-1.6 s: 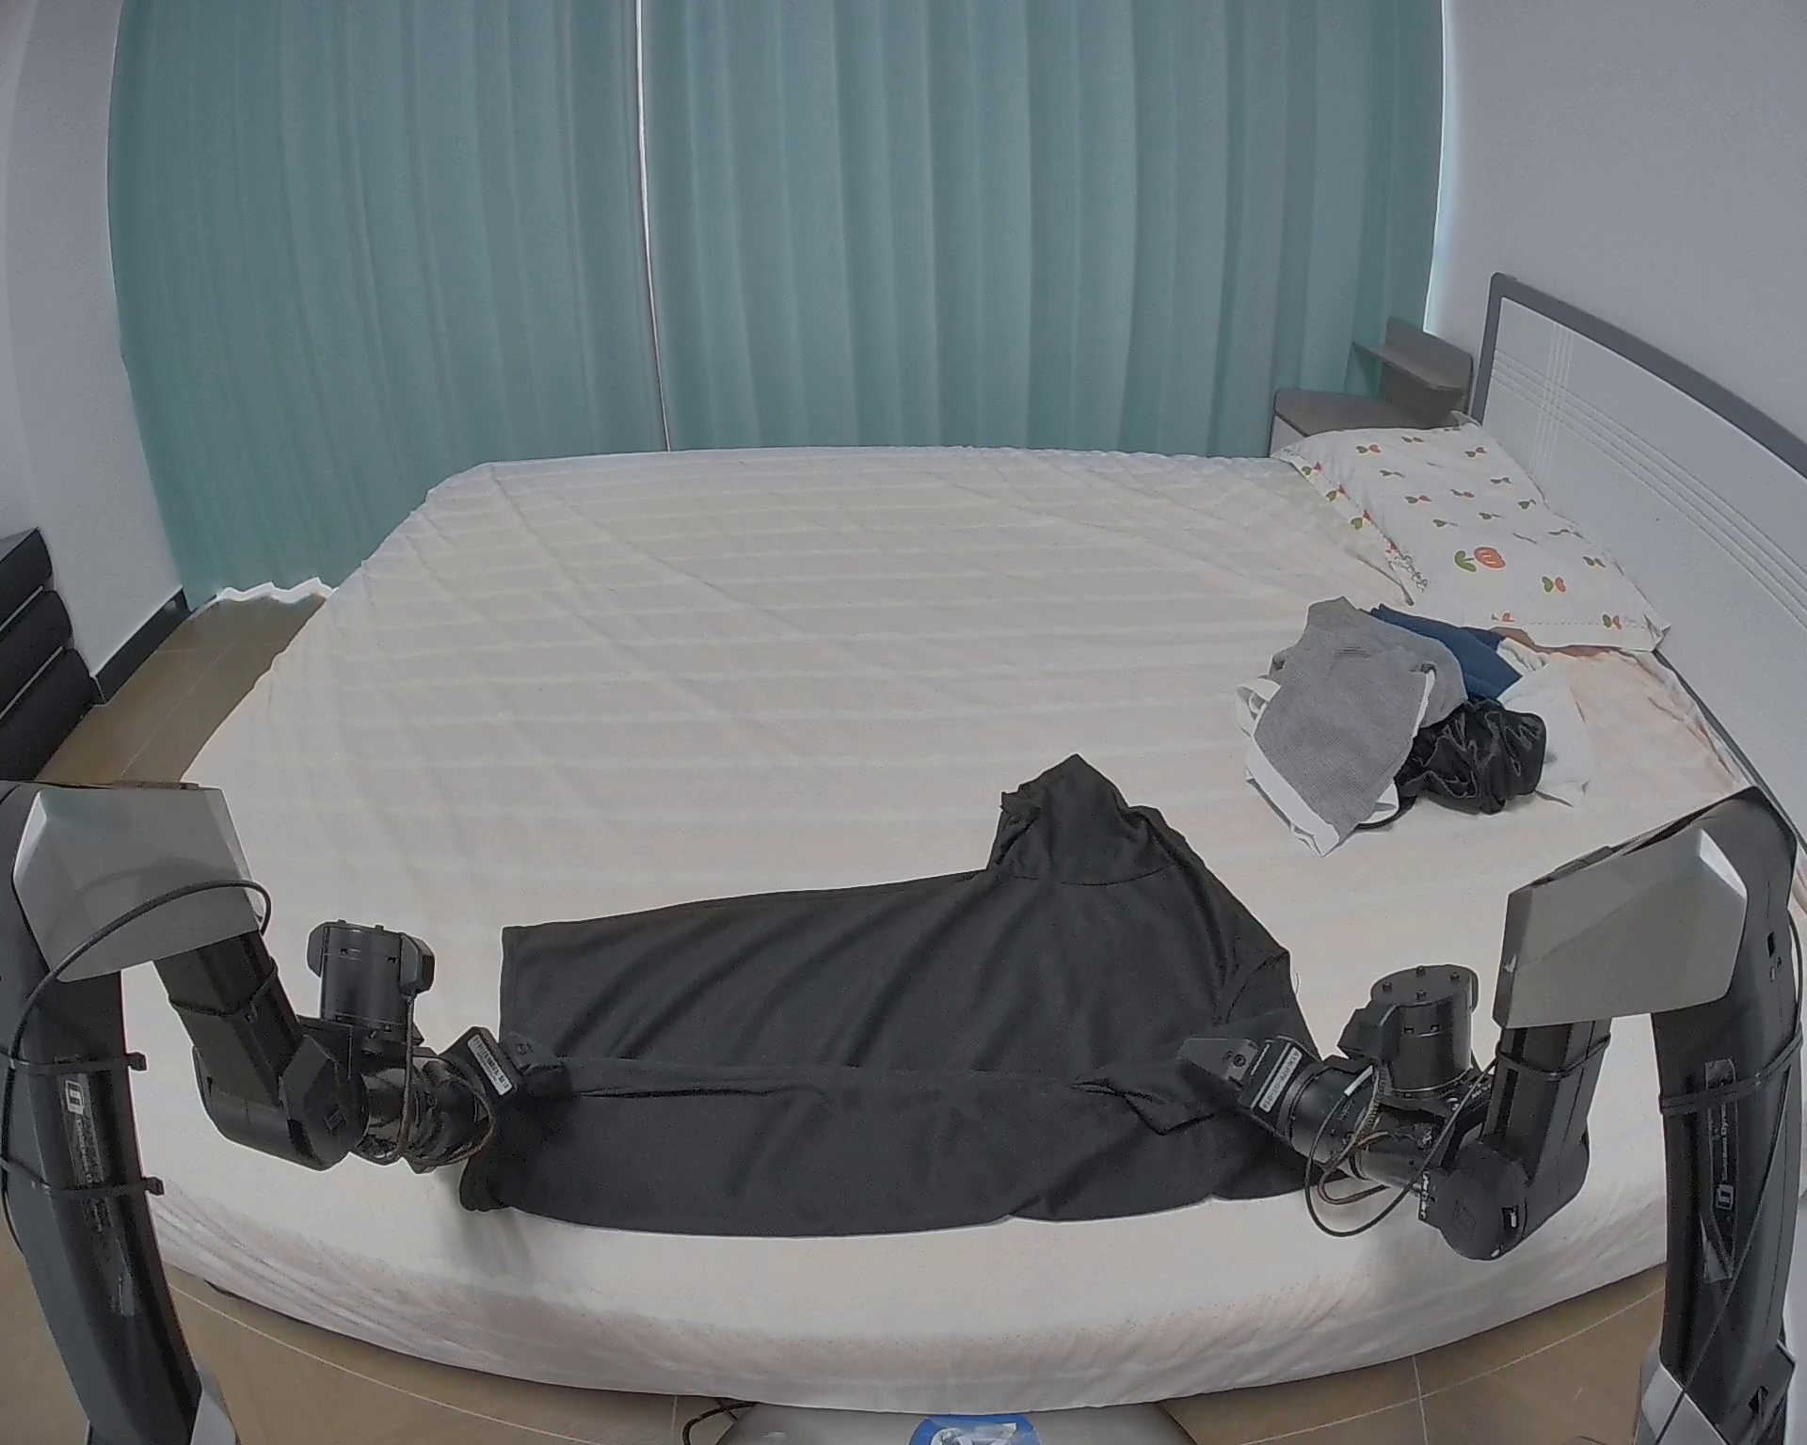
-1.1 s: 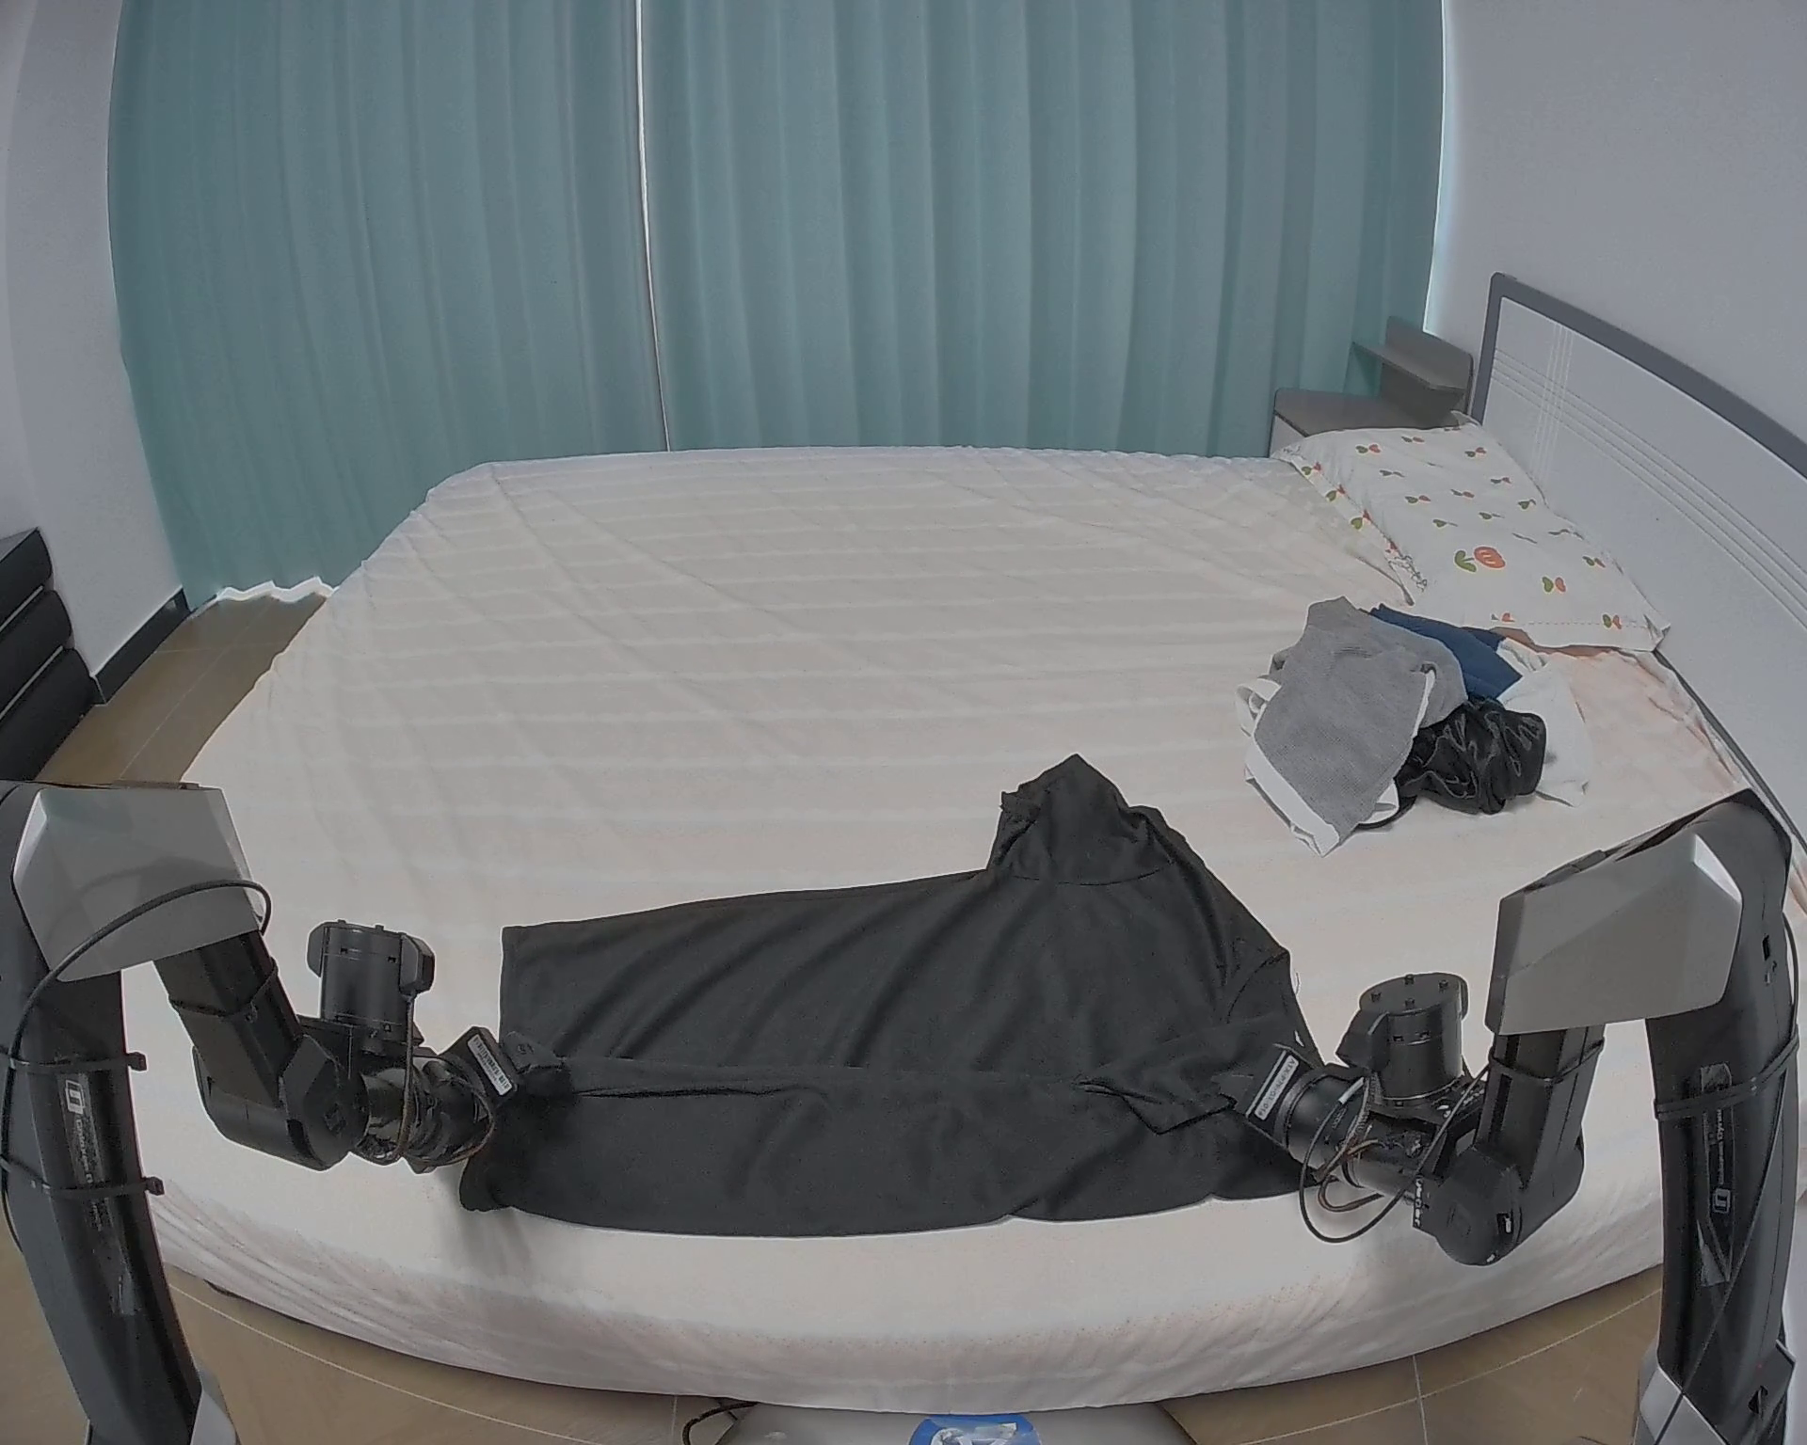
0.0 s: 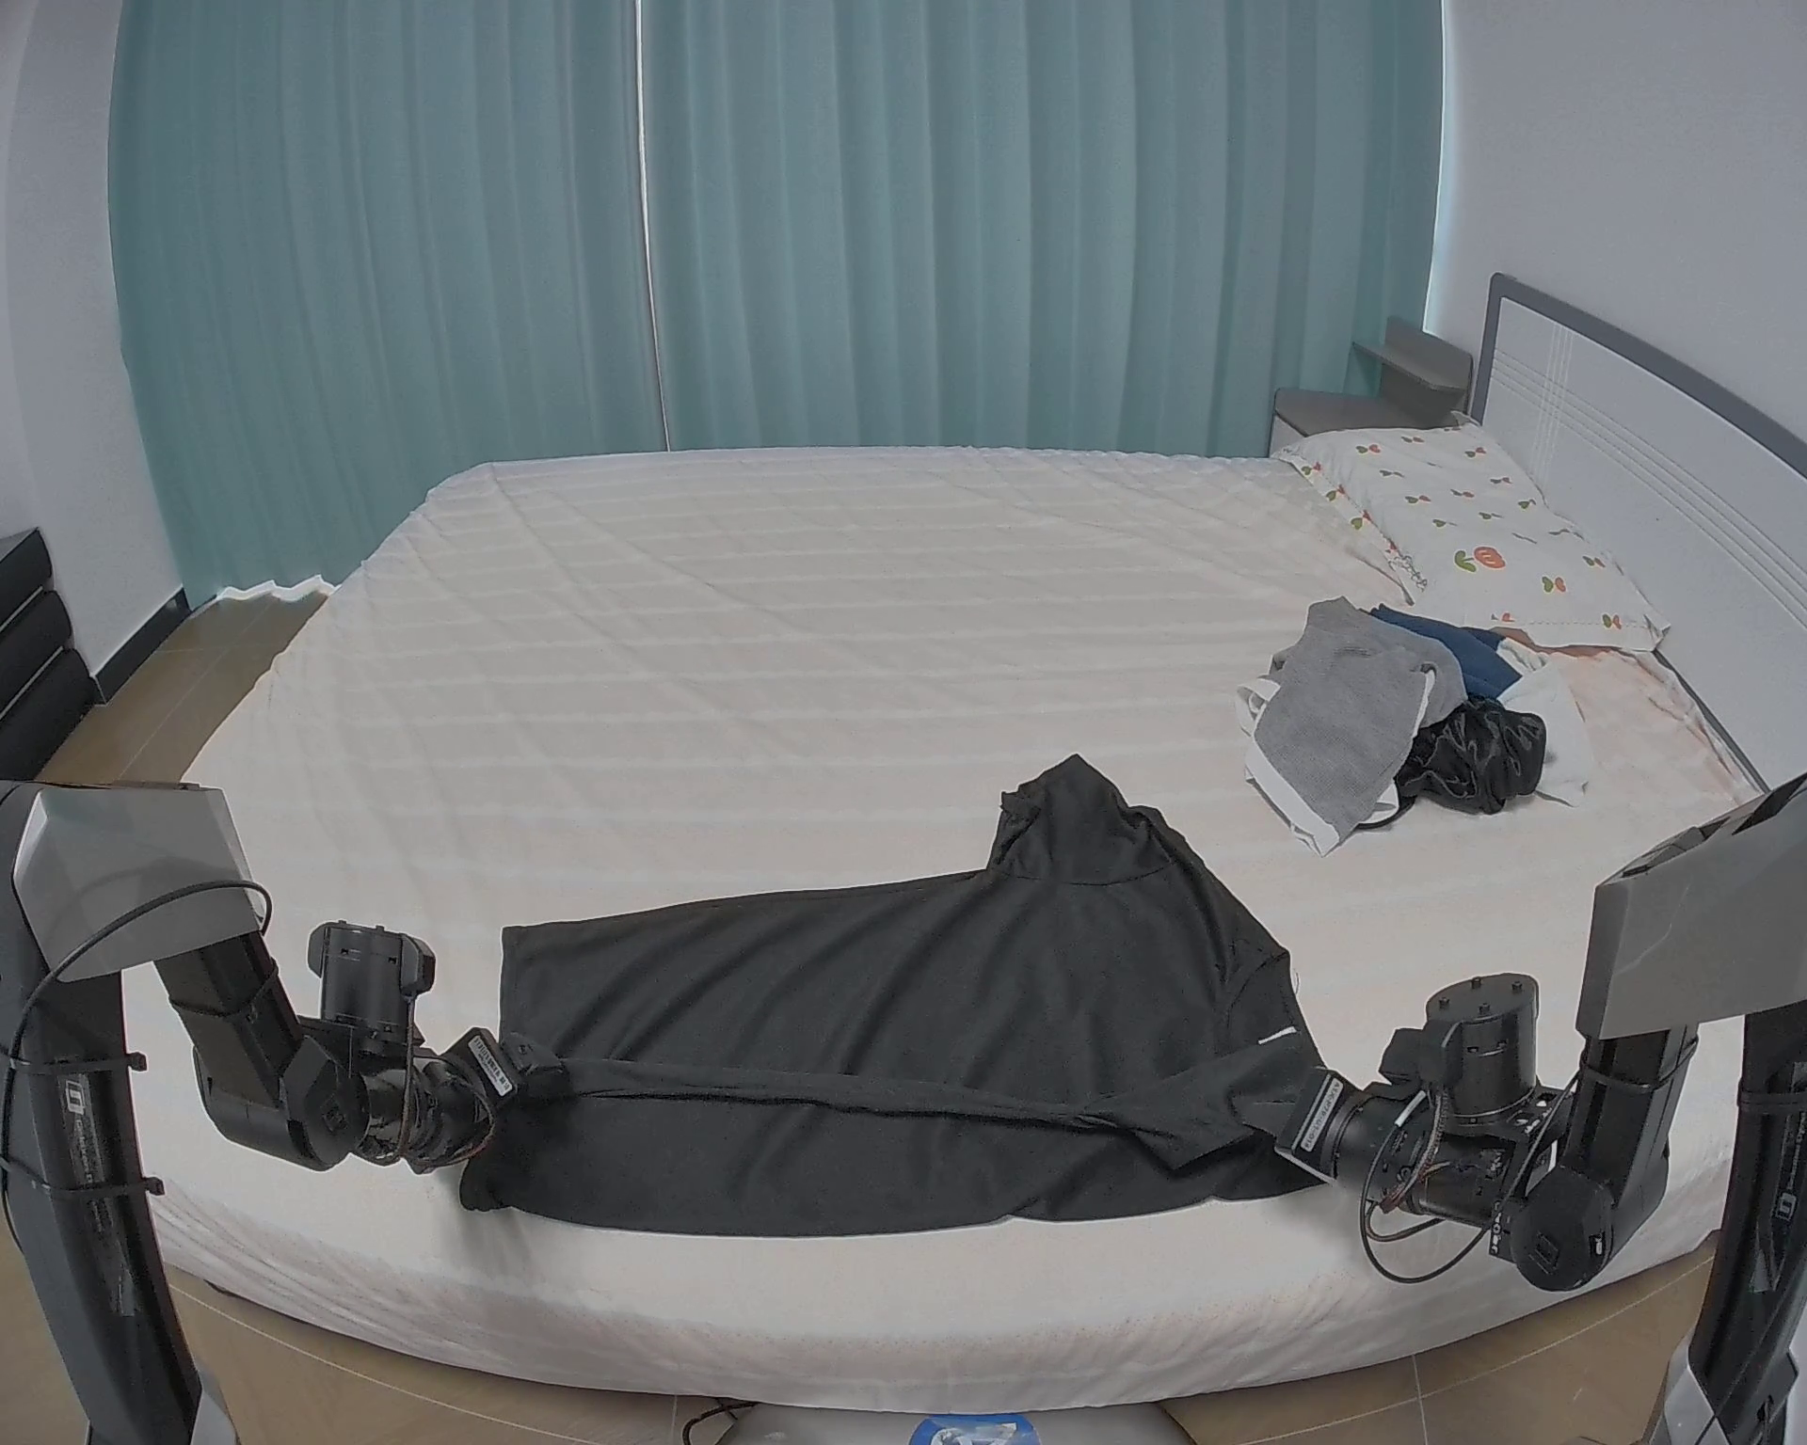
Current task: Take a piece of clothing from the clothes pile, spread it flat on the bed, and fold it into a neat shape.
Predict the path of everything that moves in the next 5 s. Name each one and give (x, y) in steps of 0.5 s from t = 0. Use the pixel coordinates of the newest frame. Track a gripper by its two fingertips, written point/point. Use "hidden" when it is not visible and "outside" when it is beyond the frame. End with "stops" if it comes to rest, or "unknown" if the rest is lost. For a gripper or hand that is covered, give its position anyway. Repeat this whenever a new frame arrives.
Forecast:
robot's left gripper: (470, 1131)/(552, 1062) (470, 1131)/(552, 1062) (470, 1130)/(552, 1061) (471, 1130)/(552, 1061) (471, 1130)/(553, 1061) (471, 1130)/(552, 1061) (468, 1127)/(547, 1056) (472, 1129)/(557, 1088) (478, 1173)/(529, 1159) (482, 1182)/(488, 1181) (445, 1190)/(526, 1174)
robot's right gripper: (1255, 1104)/(1259, 1106) (1214, 1137)/(1291, 1168) (1256, 1030)/(1334, 1081) (1241, 1020)/(1317, 1066) (1285, 1044)/(1289, 1047) (1298, 1029)/(1302, 1032) (1279, 1003)/(1346, 1054) (1281, 1022)/(1348, 1072) stops

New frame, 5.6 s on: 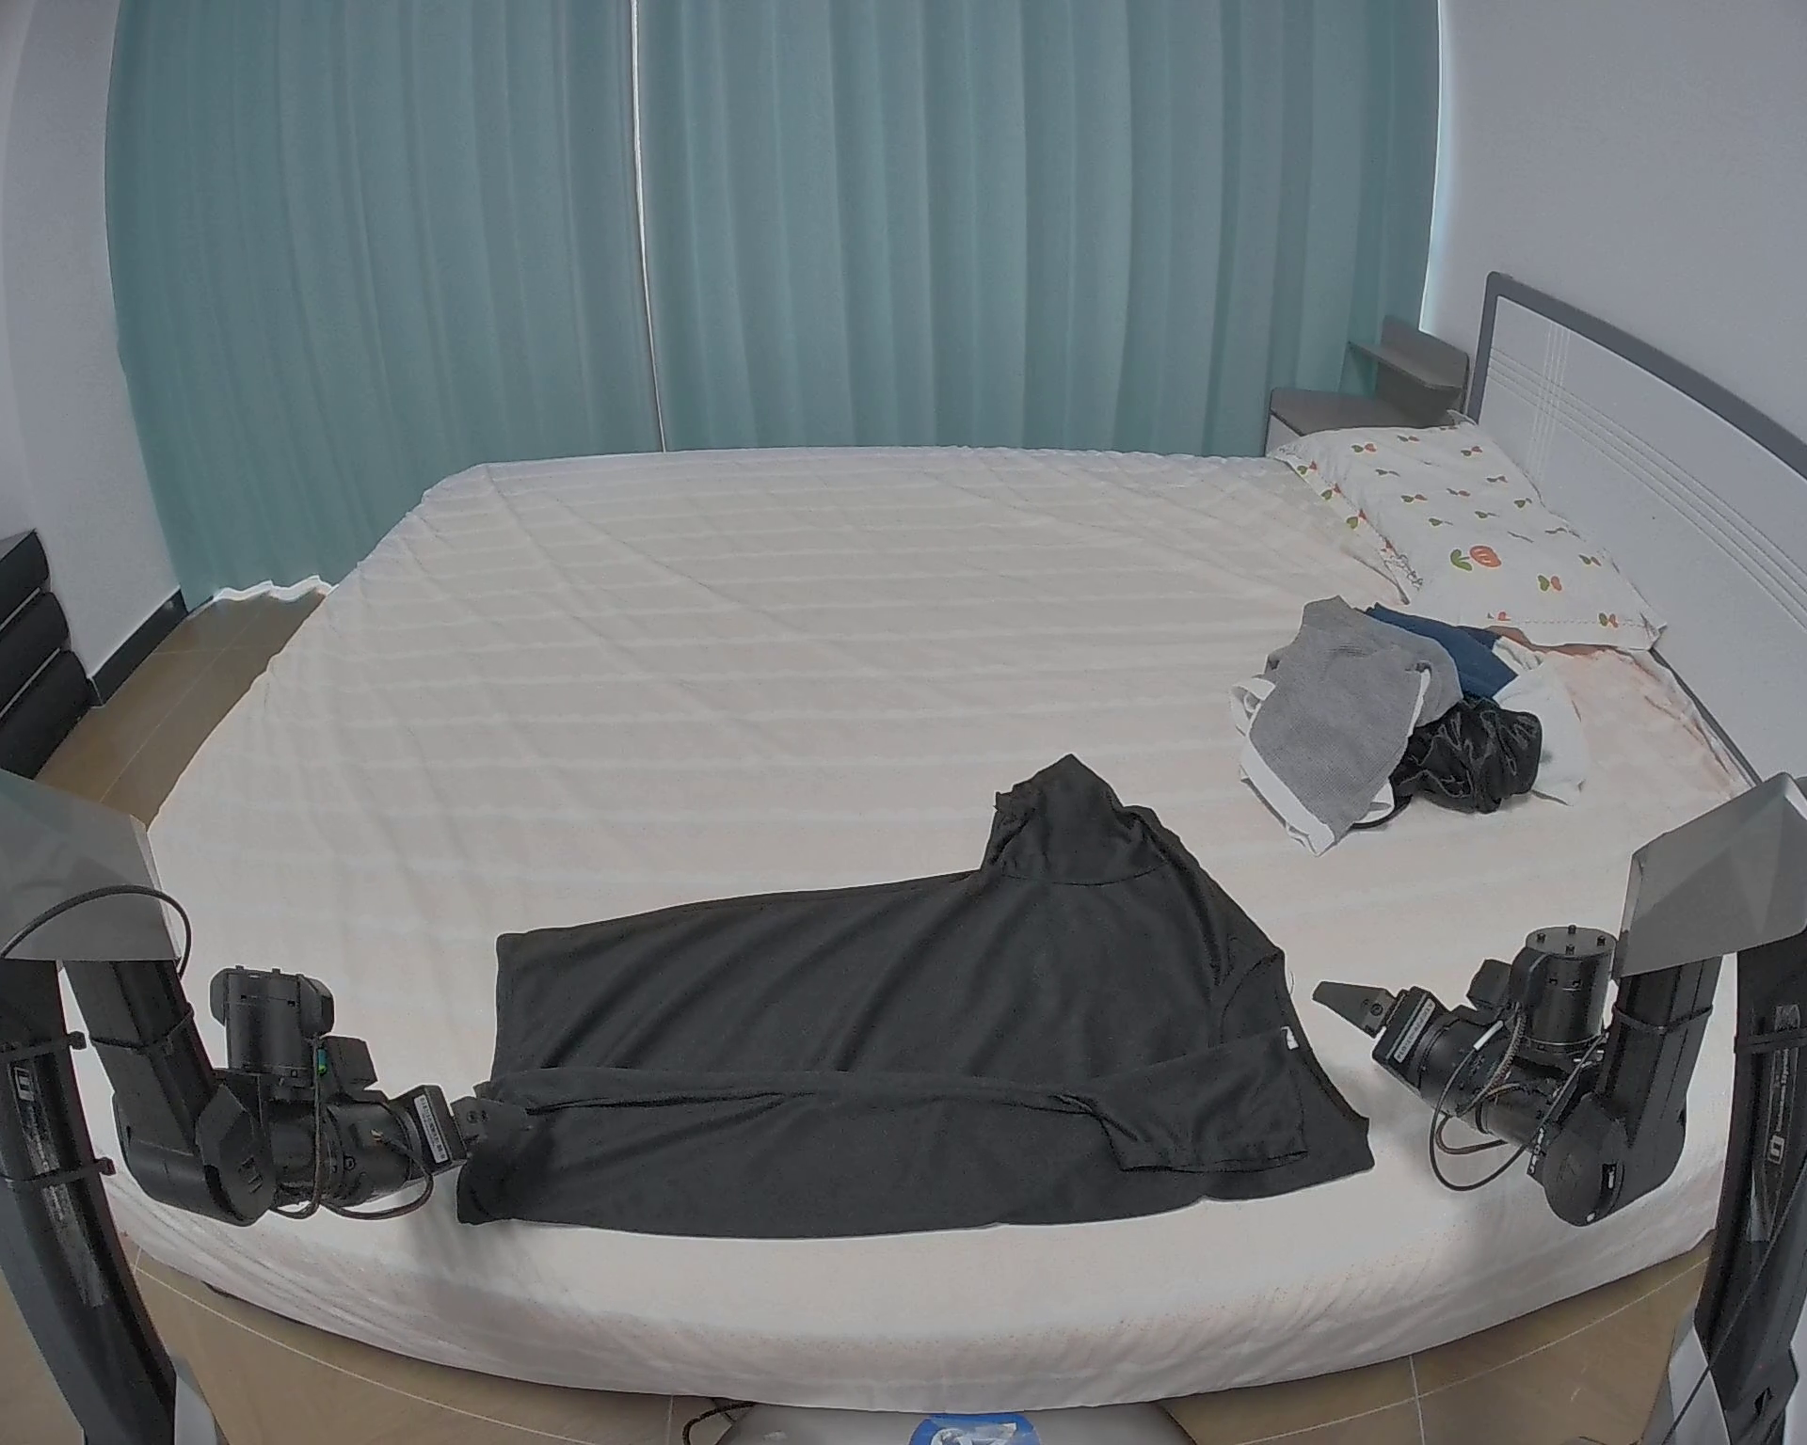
black T-shirt: (920, 1047) (898, 1052) (893, 1076) stops
robot's left gripper: (440, 1156)/(528, 1118) (436, 1104)/(511, 1040) (423, 1036)/(484, 951) (428, 1012)/(497, 931) (426, 995)/(509, 937) (441, 1001)/(515, 951) (459, 973)/(463, 969) (438, 948)/(441, 943) (447, 958)/(450, 954) stops
robot's right gripper: (1328, 982)/(1391, 1038) (1325, 983)/(1389, 1038) (1320, 988)/(1384, 1042) (1316, 995)/(1381, 1049) (1317, 1007)/(1382, 1061) (1305, 1010)/(1371, 1063) (1279, 980)/(1347, 1030) (1236, 934)/(1309, 982) (1186, 851)/(1271, 888) (1120, 851)/(1213, 868) (1148, 869)/(1159, 871)

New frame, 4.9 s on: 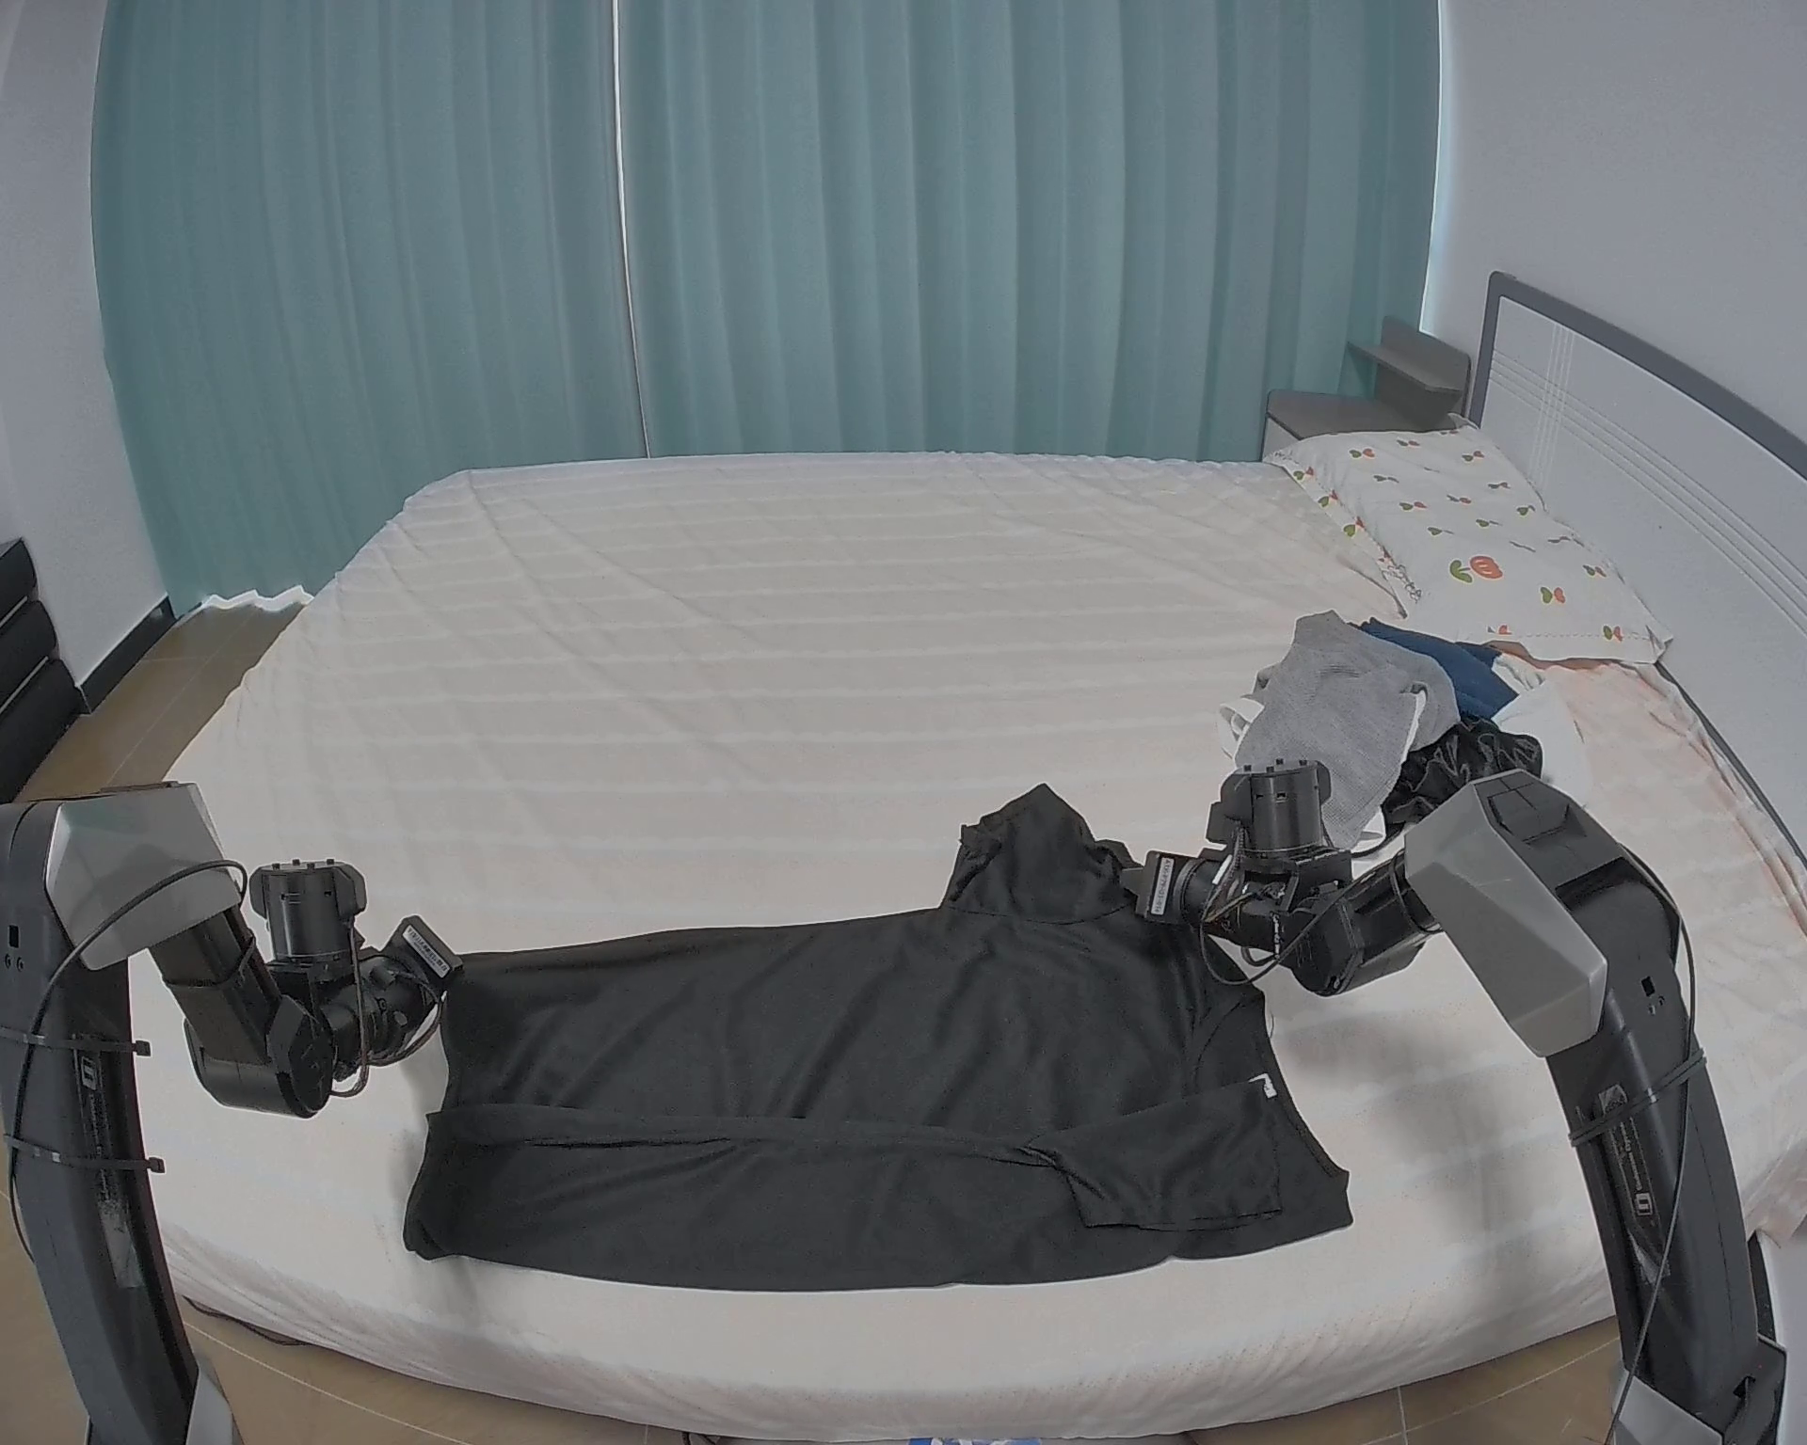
robot's left gripper: (449, 968)/(452, 963) (448, 965)/(451, 961) (434, 932)/(437, 928) (424, 926)/(427, 921) (420, 928)/(423, 923) (394, 894)/(398, 889) (400, 914)/(403, 909) (414, 932)/(418, 928) (389, 959)/(393, 955) (404, 931)/(408, 928) (410, 942)/(413, 938)
robot's right gripper: (1132, 866)/(1170, 873) (1172, 841)/(1177, 842) (1201, 819)/(1205, 821) (1226, 827)/(1230, 828) (1234, 871)/(1238, 872) (1219, 843)/(1223, 845) (1231, 846)/(1235, 848) (1258, 873)/(1262, 875) (1274, 913)/(1278, 914) (1243, 852)/(1248, 854) (1246, 891)/(1251, 893)

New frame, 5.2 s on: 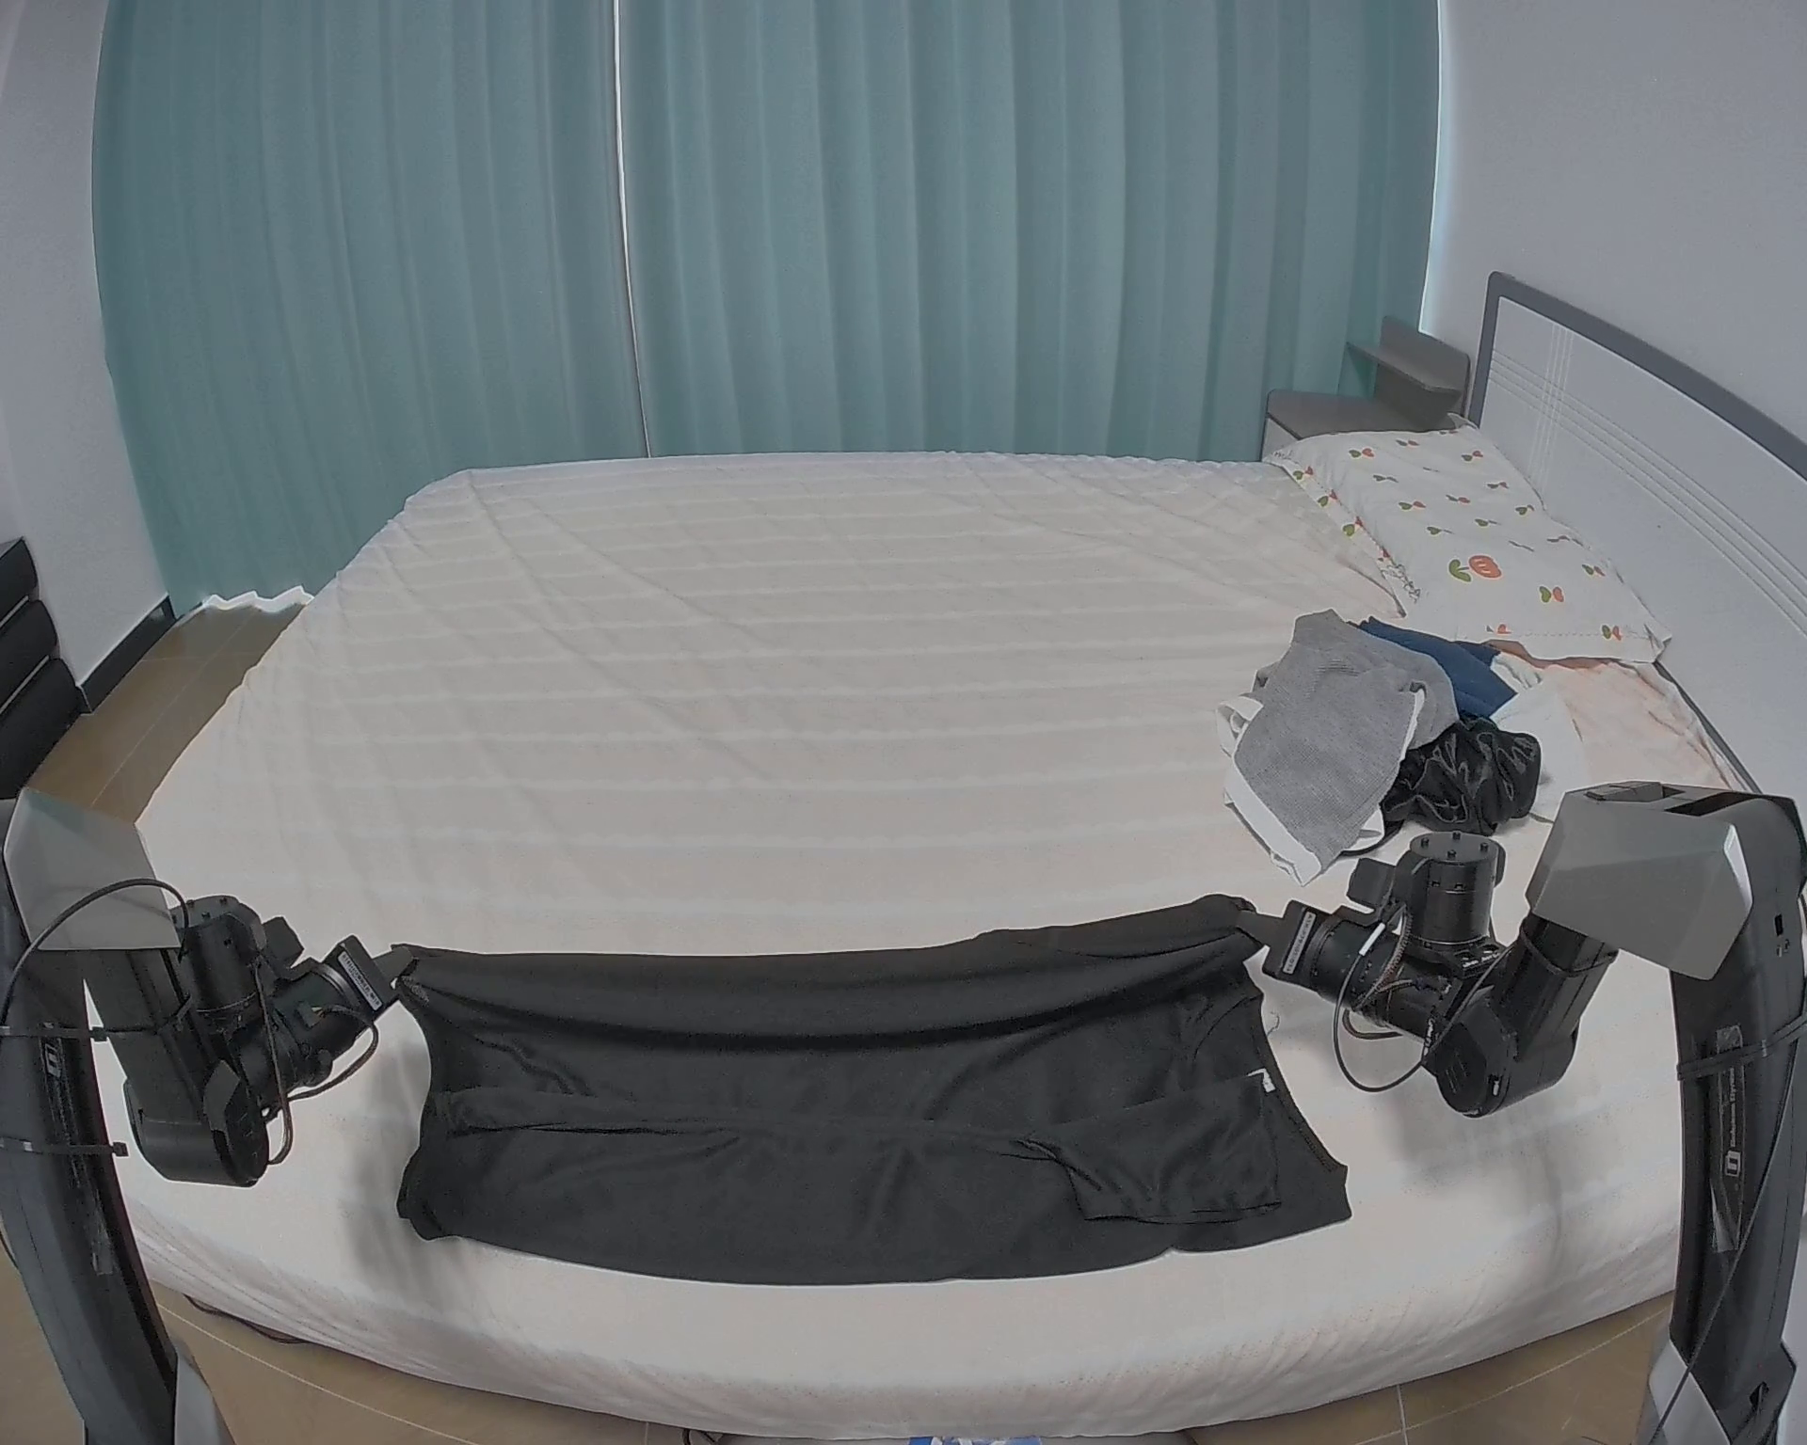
black T-shirt: (867, 1101) (872, 1121) (875, 1137) stops
robot's left gripper: (404, 956)/(407, 952) (405, 1016)/(409, 1015) (416, 1092)/(421, 1092) (373, 1094)/(460, 1100) (377, 1054)/(449, 1006) (441, 1035)/(514, 972) (420, 1047)/(493, 988) (451, 1034)/(455, 1031) stops
robot's right gripper: (1252, 908)/(1256, 910) (1269, 1001)/(1274, 1002) (1279, 1070)/(1283, 1070) (1247, 1072)/(1320, 1080) (1268, 1007)/(1336, 1043) (1249, 1010)/(1309, 1050) (1245, 1028)/(1305, 1066) (1239, 1009)/(1299, 1047) (1217, 990)/(1280, 1030) (1211, 990)/(1276, 1027) (1235, 1011)/(1248, 1018)

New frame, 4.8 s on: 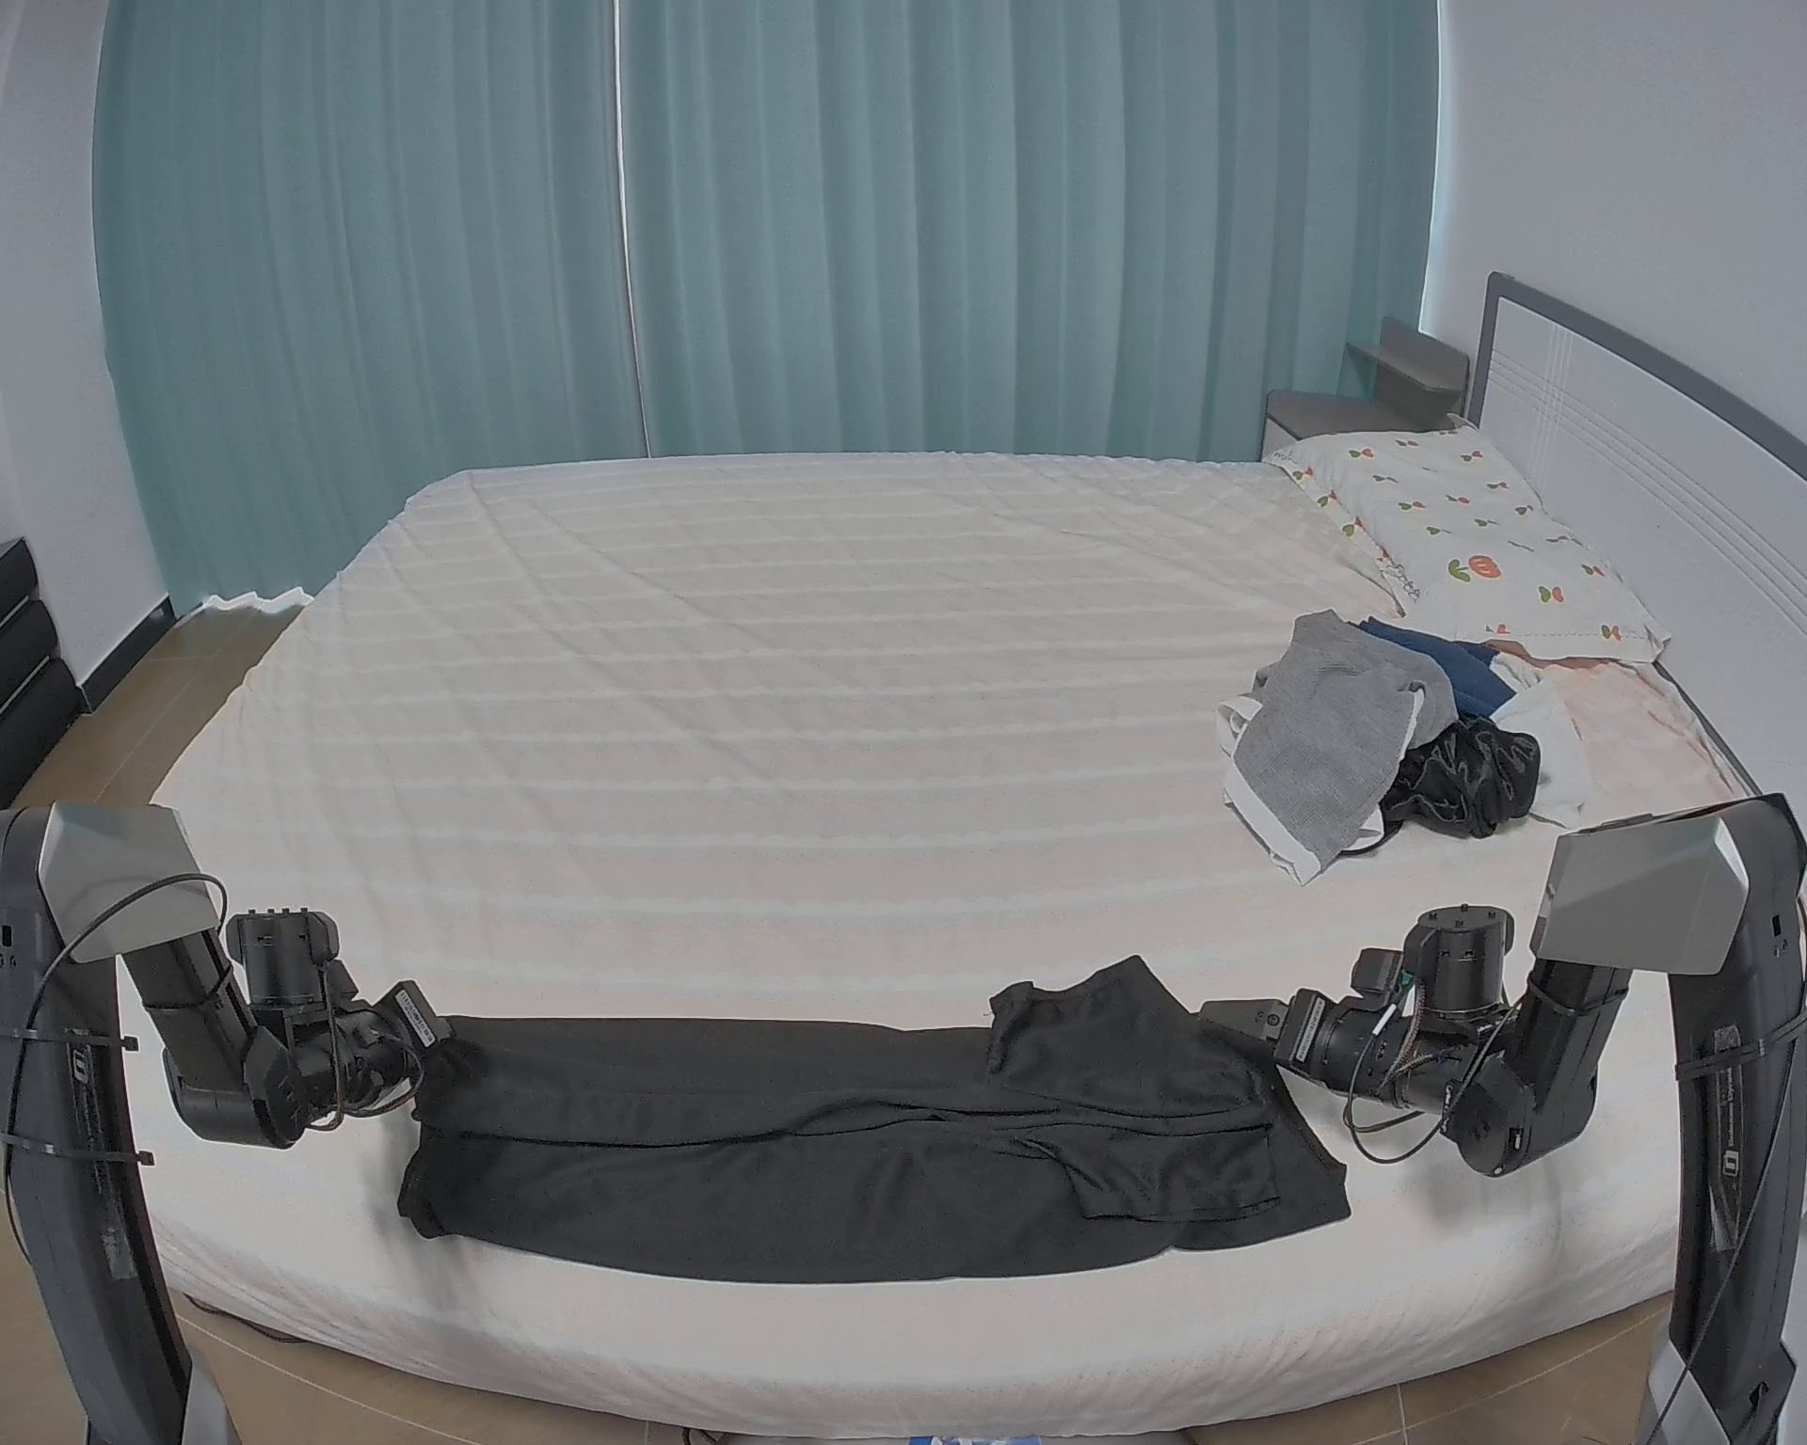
robot's left gripper: (442, 1029)/(446, 1026) (441, 1030)/(445, 1026) (443, 1041)/(446, 1038) (446, 1047)/(451, 1044) (413, 1069)/(482, 1008) (409, 1049)/(466, 973) (409, 1043)/(466, 967) (409, 1043)/(466, 968) (408, 1044)/(467, 970) (408, 1044)/(467, 970) (378, 991)/(437, 909)
robot's right gripper: (1210, 999)/(1269, 1032) (1248, 1002)/(1252, 1004) (1267, 974)/(1271, 977) (1267, 974)/(1271, 976) (1249, 935)/(1312, 977) (1163, 957)/(1235, 995) (1164, 996)/(1198, 1008) (1204, 1003)/(1208, 1005) (1223, 1051)/(1227, 1052) (1199, 1023)/(1281, 1034) (1188, 921)/(1277, 963)

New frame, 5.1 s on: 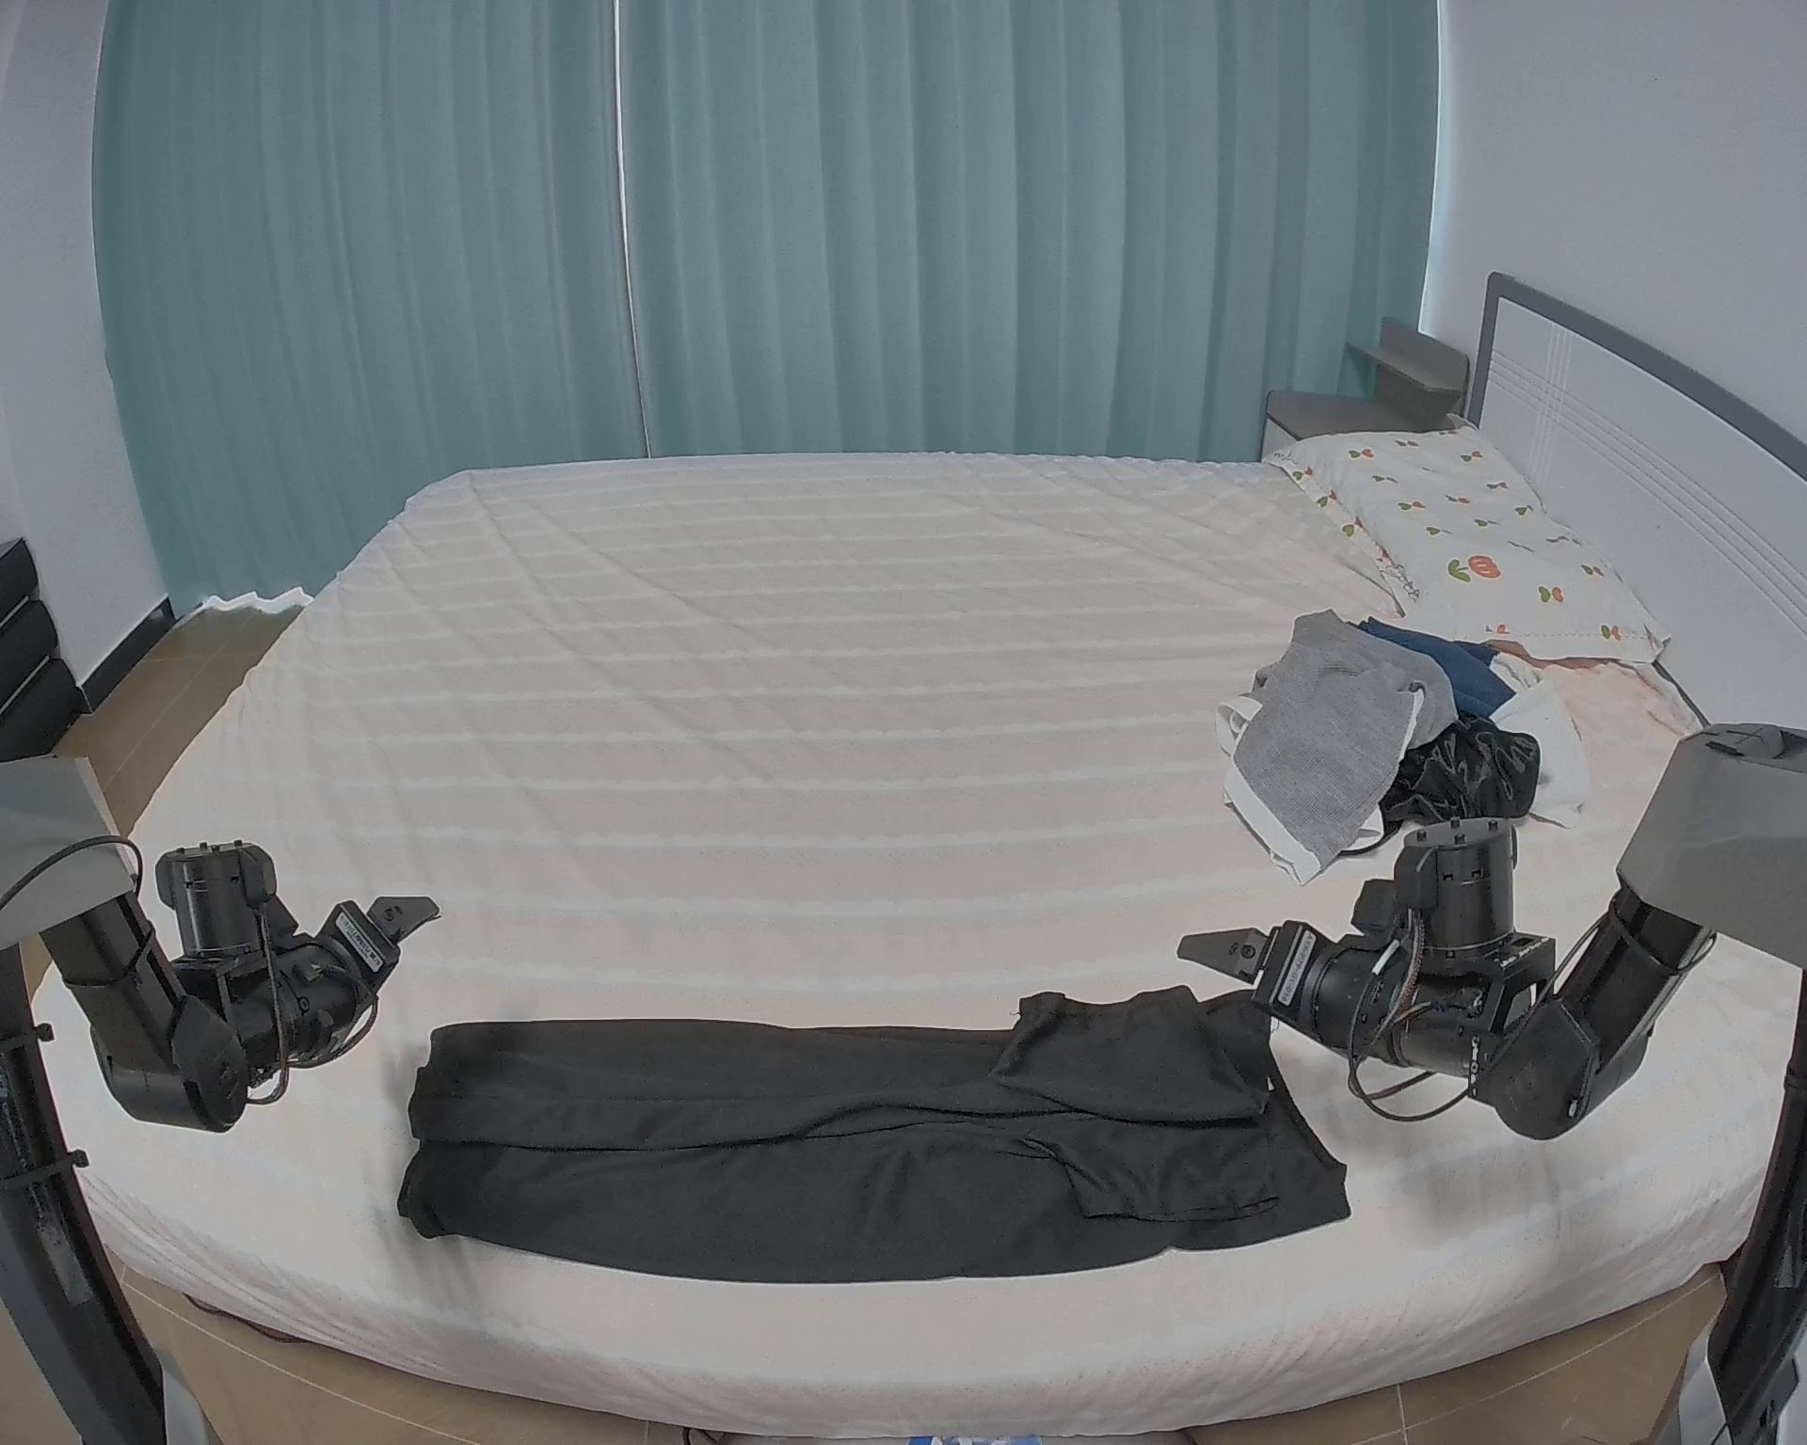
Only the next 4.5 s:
black T-shirt: (872, 1140) (872, 1140) (872, 1140) (872, 1140) (872, 1140) (872, 1140) (872, 1140) (872, 1140) (871, 1139) (860, 1103)
robot's left gripper: (373, 990)/(432, 907) (390, 1068)/(445, 975) (393, 1070)/(449, 978) (393, 1068)/(449, 976) (381, 1056)/(437, 964) (378, 1072)/(446, 993) (391, 1132)/(475, 1075) (430, 1085)/(443, 1076) (422, 1058)/(426, 1054) (393, 928)/(396, 923)
robot's right gripper: (1188, 935)/(1275, 988) (1114, 1056)/(1216, 1123) (1114, 1077)/(1217, 1141) (1135, 1042)/(1230, 1111) (1185, 1077)/(1199, 1087) (1199, 1024)/(1204, 1028) (1209, 1029)/(1214, 1032) (1208, 1028)/(1212, 1032) (1207, 1017)/(1212, 1022) (1219, 871)/(1223, 876)

